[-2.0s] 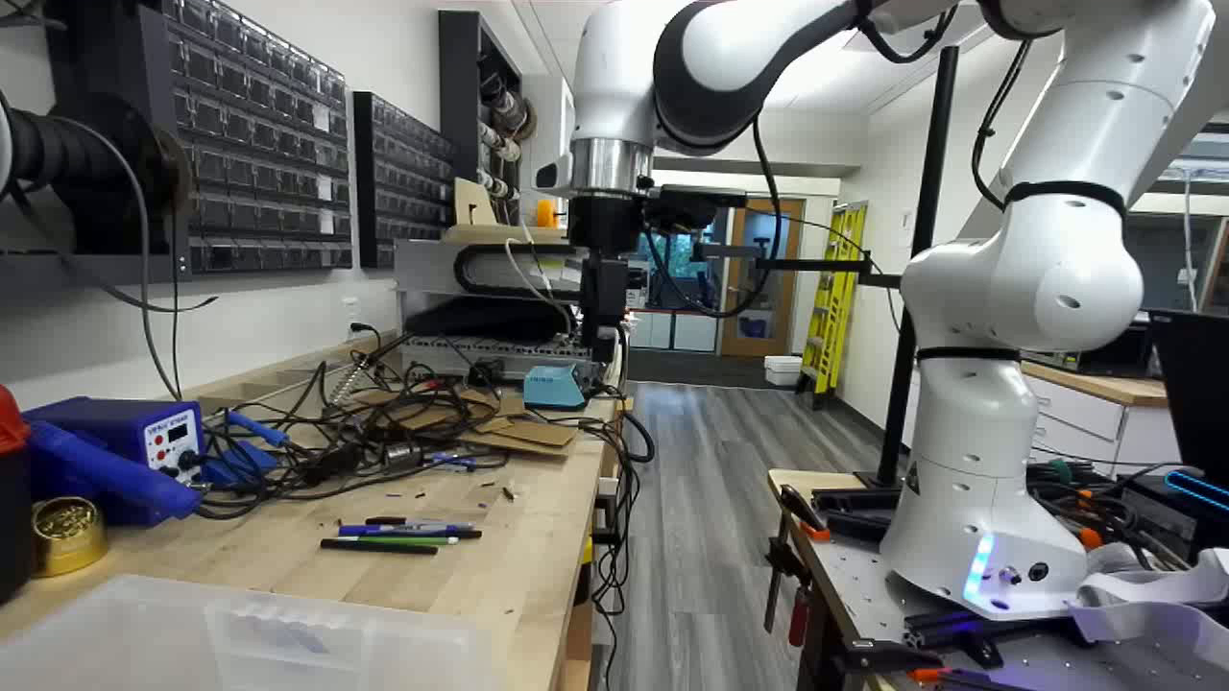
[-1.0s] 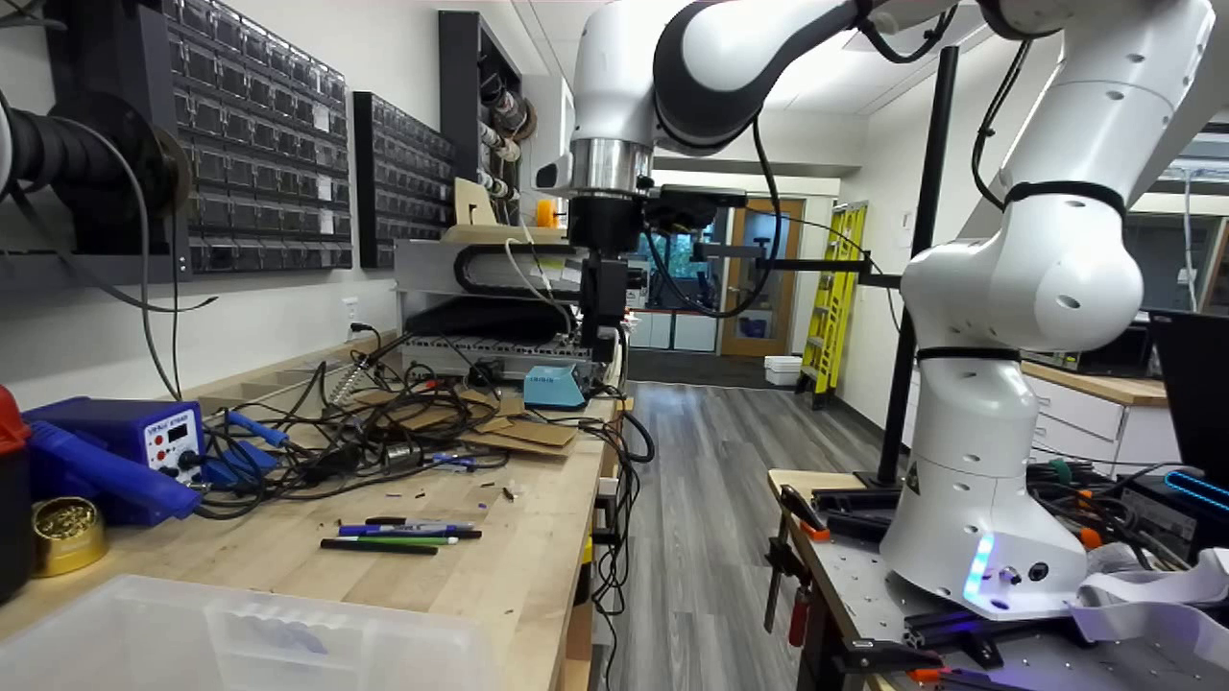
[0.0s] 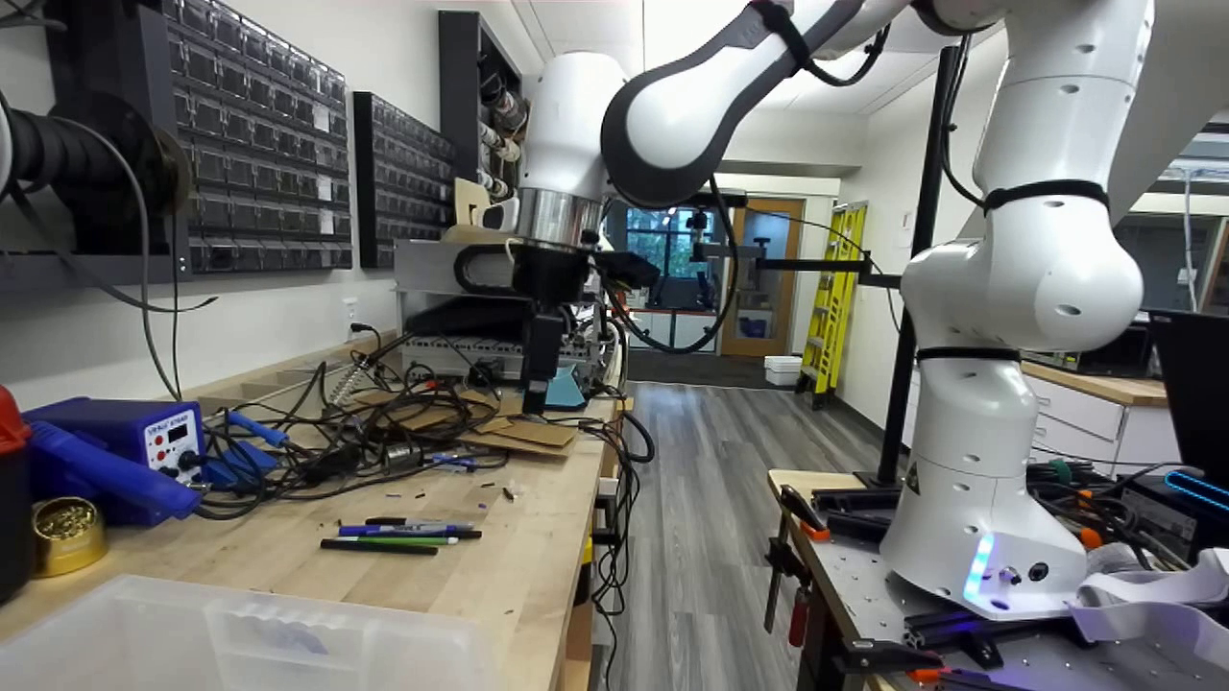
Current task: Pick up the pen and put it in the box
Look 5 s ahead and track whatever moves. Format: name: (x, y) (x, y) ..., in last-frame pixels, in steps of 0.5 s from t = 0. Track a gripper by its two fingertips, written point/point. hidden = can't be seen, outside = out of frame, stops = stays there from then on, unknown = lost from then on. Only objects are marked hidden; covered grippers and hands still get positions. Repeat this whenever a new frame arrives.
gripper: (528, 387)/(532, 410) (475, 419)/(472, 448) (463, 429)/(459, 460) (456, 440)/(451, 472) (426, 464)/(419, 501) (416, 481)/(409, 519) (423, 494)/(414, 535) (439, 517)/(426, 562) (443, 529)/(423, 575) (438, 550)/(410, 595) (426, 530)/(394, 570)

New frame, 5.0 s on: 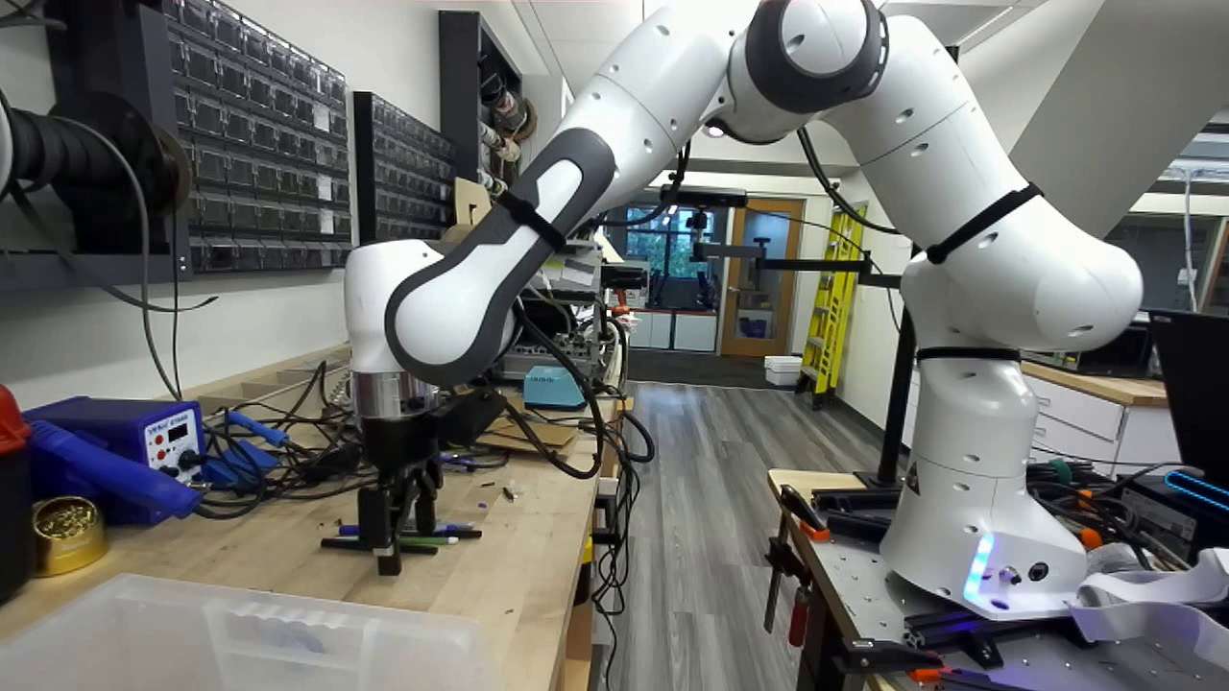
black pen: (378, 547) (378, 547) (376, 549) (372, 554) (372, 553) (367, 553) (367, 553) (366, 553) (365, 555) (333, 536) (300, 484)
gripper: (426, 530)/(394, 570) (423, 535)/(390, 576) (418, 542)/(386, 584) (415, 553)/(392, 585) (409, 548)/(383, 583) (392, 523)/(362, 562) (406, 543)/(379, 586) (404, 552)/(382, 585) (393, 557)/(384, 569) (373, 546)/(370, 550) (337, 488)/(333, 491)

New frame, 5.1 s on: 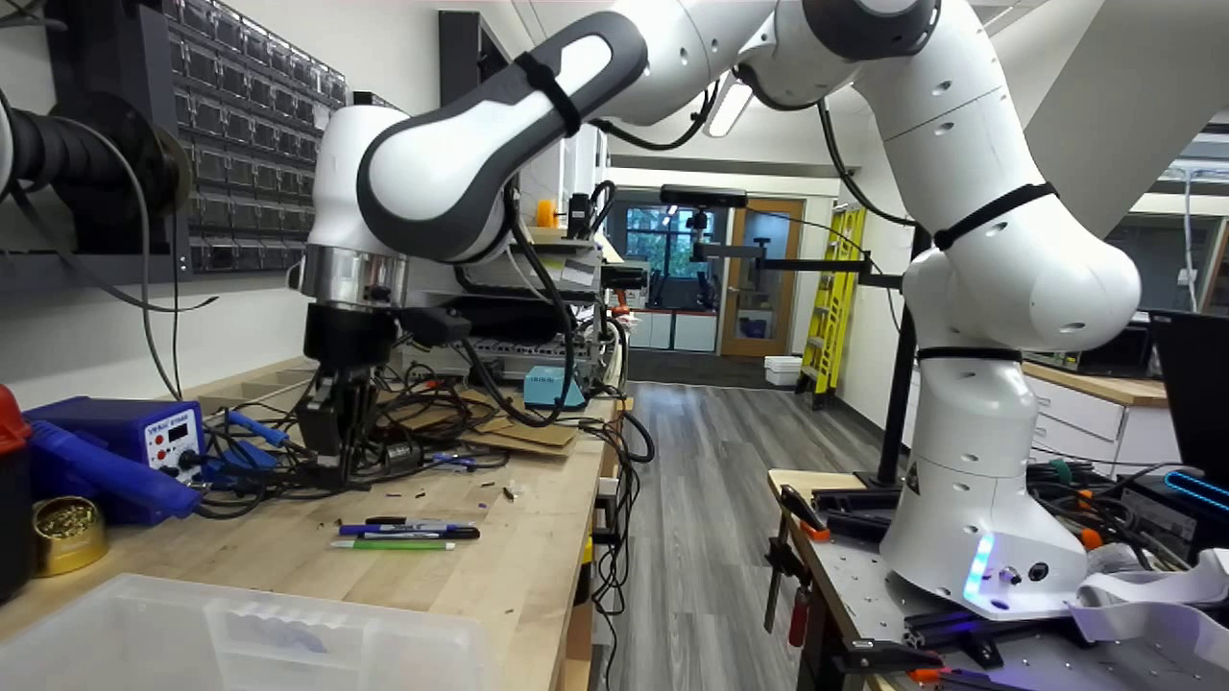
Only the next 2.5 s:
black pen: (296, 476) (292, 454) (294, 461) (288, 544) (280, 626) hidden
gripper: (335, 483)/(331, 486) (342, 455)/(339, 457) (357, 463)/(355, 464) (370, 536)/(369, 539) (353, 632)/(351, 637) (291, 652)/(278, 679)

